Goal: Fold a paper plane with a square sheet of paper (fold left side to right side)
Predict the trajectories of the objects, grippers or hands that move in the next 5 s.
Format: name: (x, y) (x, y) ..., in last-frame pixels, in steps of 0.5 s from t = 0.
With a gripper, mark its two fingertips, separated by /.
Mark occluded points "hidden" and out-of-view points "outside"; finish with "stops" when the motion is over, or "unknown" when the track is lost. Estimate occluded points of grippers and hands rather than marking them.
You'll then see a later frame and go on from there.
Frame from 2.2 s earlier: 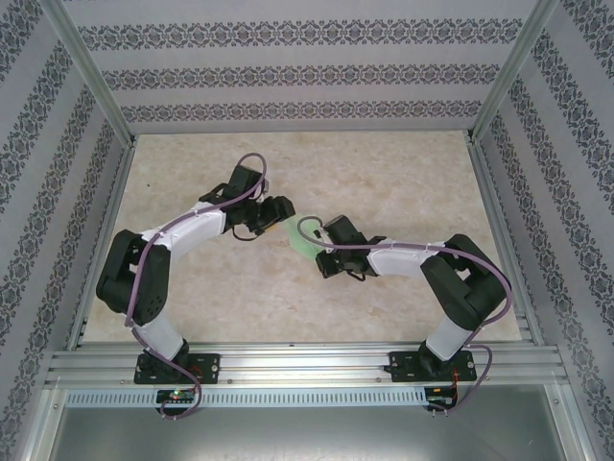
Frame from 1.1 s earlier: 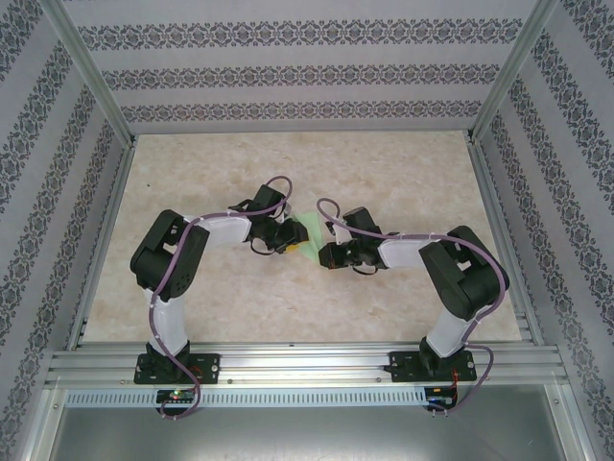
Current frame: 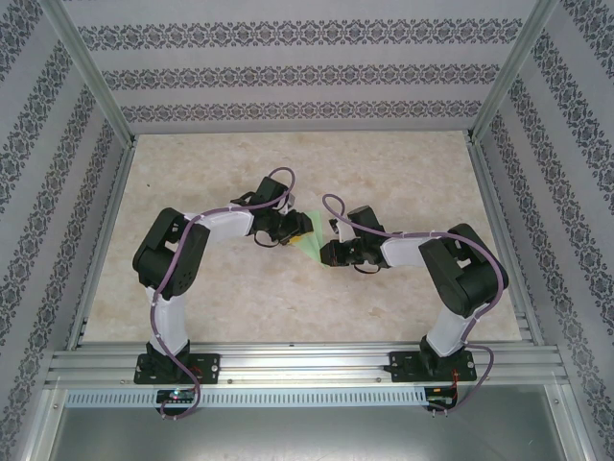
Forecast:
robot's left gripper: (301, 238)/(311, 232) (301, 241)/(310, 236) (301, 241)/(310, 236) (301, 241)/(310, 236) (301, 241)/(310, 236) (301, 241)/(310, 236) (301, 241)/(310, 236) (301, 241)/(310, 236) (301, 241)/(310, 236) (303, 235)/(312, 230) (312, 226)/(318, 222)
robot's right gripper: (319, 258)/(320, 258) (318, 259)/(319, 259) (318, 257)/(322, 258) (317, 229)/(323, 230) (313, 231)/(317, 232) (314, 232)/(314, 232) (317, 232)/(318, 232) stops

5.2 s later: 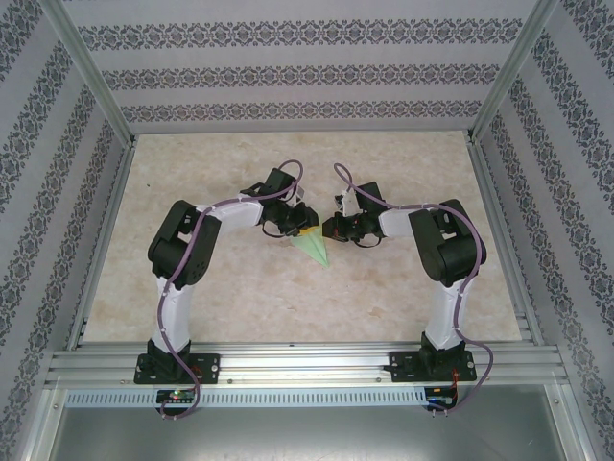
robot's right gripper: (319, 234)/(320, 235) (319, 235)/(320, 235) (320, 231)/(322, 232) (321, 233)/(324, 234) (315, 252)/(317, 253) (316, 255)/(319, 255) (315, 259)/(318, 259) (317, 259)/(320, 260) (319, 263)/(322, 264) (320, 270)/(323, 271) (322, 274)/(325, 274)

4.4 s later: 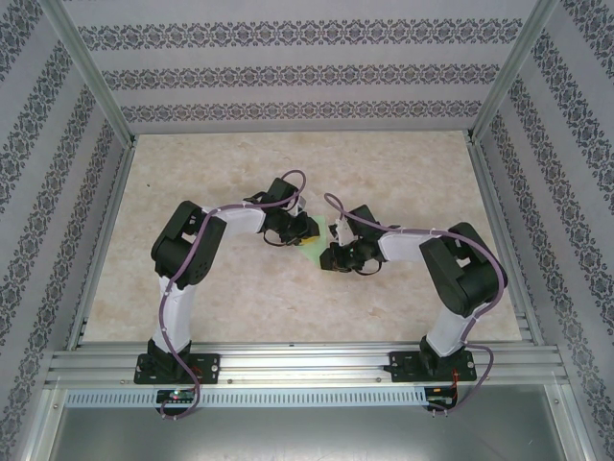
robot's left gripper: (312, 239)/(317, 236) (313, 241)/(317, 238) (313, 240)/(317, 238) (313, 240)/(317, 238) (313, 240)/(318, 237) (312, 239)/(317, 236) (319, 250)/(324, 247) (319, 252)/(325, 249) (316, 245)/(321, 242) (310, 232)/(315, 228) (311, 226)/(316, 222)
robot's right gripper: (320, 269)/(323, 270) (321, 273)/(324, 273) (328, 285)/(332, 286) (321, 265)/(324, 266) (326, 272)/(327, 272) stops

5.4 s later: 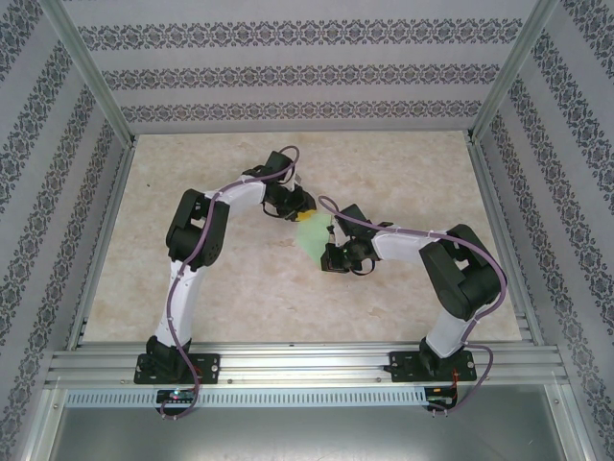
light green folded paper: (314, 236) (315, 237) (316, 237) (316, 237) (316, 237) (316, 237) (317, 212) (320, 182) (324, 183) (323, 187) (326, 193)
robot's left gripper: (307, 215)/(313, 211) (302, 208)/(309, 203) (279, 196)/(290, 187) (305, 224)/(316, 216) (313, 230)/(324, 223) (321, 224)/(324, 222) (322, 189)/(323, 189) (321, 161)/(322, 160) (325, 165)/(326, 164) (325, 170)/(327, 168) (320, 176)/(328, 168)
robot's right gripper: (323, 270)/(324, 271) (323, 270)/(324, 270) (335, 245)/(342, 246) (366, 215)/(379, 218) (374, 218)/(394, 224) (364, 215)/(386, 222) (347, 216)/(360, 225) (338, 205)/(341, 216) (329, 194)/(326, 203) (326, 196)/(325, 203) (324, 208)/(324, 210)

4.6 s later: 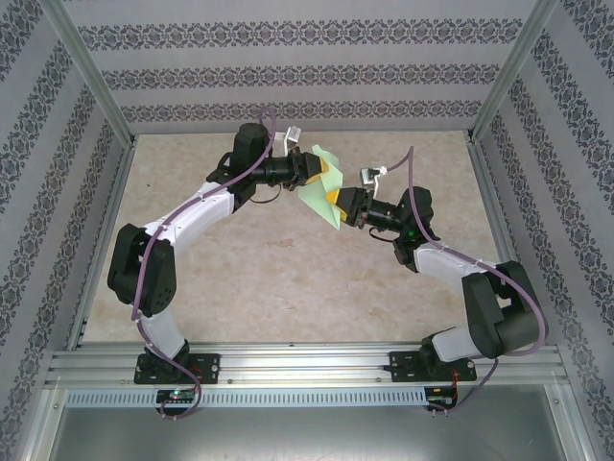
light green folded paper: (322, 187) (327, 195) (331, 202) (330, 214) (322, 230) (322, 233) (321, 234) stops
robot's left gripper: (325, 170)/(327, 168) (314, 179)/(324, 171) (241, 177)/(264, 170) (194, 194)/(222, 184) (187, 196)/(217, 184) (196, 199)/(227, 187) (266, 219)/(287, 209) (306, 226)/(320, 218) (316, 227)/(317, 227) stops
robot's right gripper: (325, 198)/(325, 204) (324, 209)/(325, 211) (332, 214)/(333, 214) (340, 229)/(340, 228) (330, 242)/(333, 239) (314, 258)/(333, 243) (346, 222)/(374, 221) (342, 219)/(365, 223) (344, 217)/(359, 222) (333, 222)/(342, 226) (332, 217)/(335, 219)

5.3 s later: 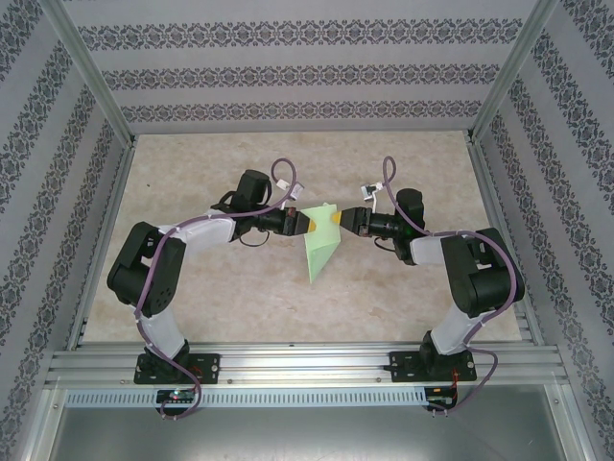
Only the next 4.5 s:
light green folded paper: (321, 236) (319, 239) (319, 246) (323, 250) (323, 251) stops
robot's left gripper: (314, 227)/(314, 227) (312, 228)/(313, 228) (277, 217)/(295, 218) (302, 243)/(320, 252) (319, 263)/(336, 275) (311, 267)/(326, 277) (312, 272)/(323, 279) (311, 271)/(323, 279) (313, 263)/(329, 275) (315, 267)/(325, 276)
robot's right gripper: (332, 218)/(334, 219) (332, 224)/(332, 224) (331, 228)/(331, 228) (336, 236)/(336, 236) (337, 236)/(337, 237) stops

